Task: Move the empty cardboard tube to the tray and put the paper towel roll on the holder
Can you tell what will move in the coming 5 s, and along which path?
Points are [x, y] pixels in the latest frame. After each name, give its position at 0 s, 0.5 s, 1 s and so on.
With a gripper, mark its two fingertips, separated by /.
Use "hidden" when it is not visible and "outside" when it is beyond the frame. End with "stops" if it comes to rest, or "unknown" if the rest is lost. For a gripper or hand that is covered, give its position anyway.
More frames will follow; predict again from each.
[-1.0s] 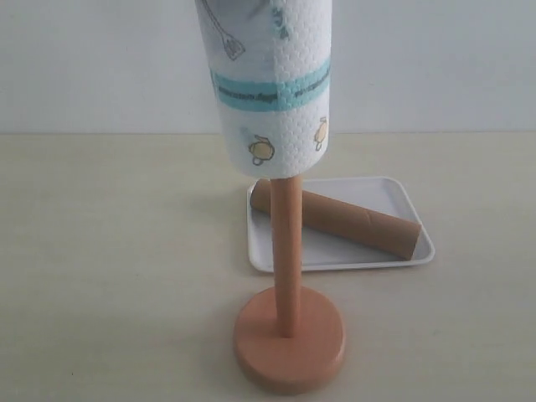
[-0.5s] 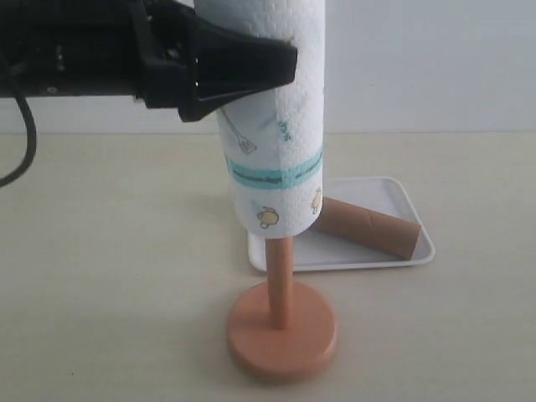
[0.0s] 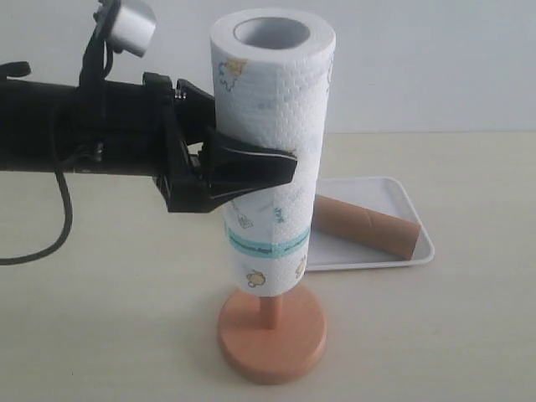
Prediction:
patterned white paper towel roll: [271, 152] [275, 174] [264, 226] [271, 229] stops
robot's left gripper: [266, 125]/[299, 167] [269, 146]/[300, 191] [266, 140]/[303, 192] [266, 139]/[306, 194] [247, 79]/[292, 139] [130, 12]/[147, 29] [1, 231]/outside outside outside outside outside

